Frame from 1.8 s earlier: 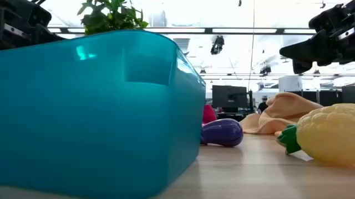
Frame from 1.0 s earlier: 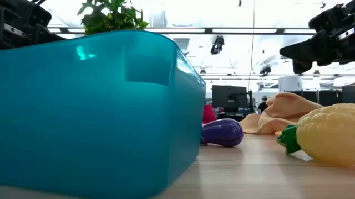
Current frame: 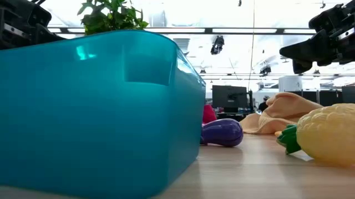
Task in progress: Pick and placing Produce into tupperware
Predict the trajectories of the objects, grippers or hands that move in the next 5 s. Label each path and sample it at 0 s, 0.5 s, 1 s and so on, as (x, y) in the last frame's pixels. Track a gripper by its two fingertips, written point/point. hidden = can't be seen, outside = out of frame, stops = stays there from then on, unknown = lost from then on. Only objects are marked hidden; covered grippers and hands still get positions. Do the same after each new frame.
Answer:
robot's left gripper: (81, 47)/(81, 47) (81, 47)/(81, 47) (81, 47)/(81, 47) (81, 47)/(81, 47) (81, 47)/(81, 47) (81, 47)/(81, 47) (81, 47)/(81, 47) (81, 44)/(81, 44) (81, 23)/(81, 23) (80, 2)/outside outside
robot's right gripper: (280, 52)/(280, 52) (280, 52)/(280, 52) (280, 52)/(280, 52) (280, 52)/(280, 52) (280, 52)/(280, 52) (280, 52)/(280, 52) (280, 52)/(280, 52) (280, 52)/(280, 52) (284, 11)/(284, 11) outside outside

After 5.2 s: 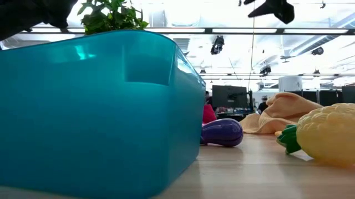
small yellow toy food: (287, 135) (287, 135) (287, 135) (287, 135) hidden (283, 135) (285, 135) (268, 118) (235, 82) (202, 39) (185, 13)
robot's left gripper: outside outside outside (85, 9)/(79, 2) (84, 6)/(78, 0) (84, 6)/(78, 0) (81, 2)/outside (82, 3)/outside (81, 2)/outside stops
robot's right gripper: (243, 8)/(247, 18) (251, 46)/(259, 51) (271, 89)/(283, 88) (281, 114)/(296, 109) (275, 139)/(292, 135) (280, 141)/(291, 139) (287, 141)/(289, 140) (270, 126)/(271, 126) (224, 82)/(224, 82) (191, 35)/(191, 35) (165, 27)/(166, 28)

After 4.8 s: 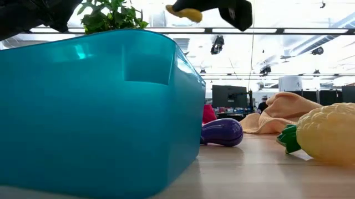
small yellow toy food: (185, 13) hidden hidden (165, 47) hidden hidden hidden hidden hidden hidden hidden
robot's right gripper: (175, 14)/(175, 15) (143, 42)/(144, 43) (145, 42)/(146, 43) (145, 43)/(146, 44) (139, 38)/(150, 51) (233, 26)/(239, 35) (324, 39)/(336, 44) (335, 95)/outside (329, 136)/outside (321, 138)/(353, 145) (320, 138)/(342, 143)

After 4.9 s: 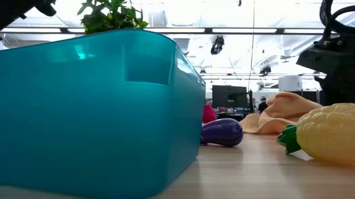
pink toy food: hidden hidden hidden hidden (285, 36) (294, 16) (309, 7) hidden hidden hidden hidden
robot's right gripper: (320, 138)/(344, 143) (335, 142)/(346, 144) (331, 132)/(338, 133) (290, 85)/(295, 88) (264, 22)/(265, 27) (293, 31)/(291, 37) outside outside outside outside outside

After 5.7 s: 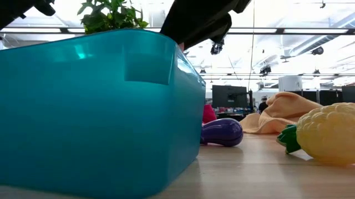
robot's right gripper: (159, 49)/(161, 53) (170, 67)/(172, 70) (169, 67)/(172, 71) (163, 65)/(172, 75) (154, 9)/(164, 36) (238, 5)/(244, 27) outside/(293, 26) (303, 60)/(332, 71) (300, 96)/(332, 110) (304, 133)/(335, 140) (319, 157)/(345, 158)

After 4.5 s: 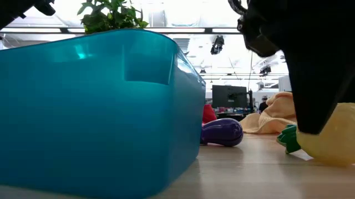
yellow toy pineapple: (325, 135) (324, 135) (323, 134) (314, 119) (293, 80) (271, 42) (224, 45) (170, 57) hidden hidden hidden
robot's right gripper: (304, 133)/(335, 140) (319, 157)/(345, 158) (327, 159)/(344, 159) (324, 149)/(335, 151) (304, 106)/(308, 115) (276, 60)/(276, 76) (182, 5)/(191, 26) (142, 44)/(157, 57) (125, 68)/(144, 80) (132, 71)/(149, 82) (132, 71)/(152, 84)

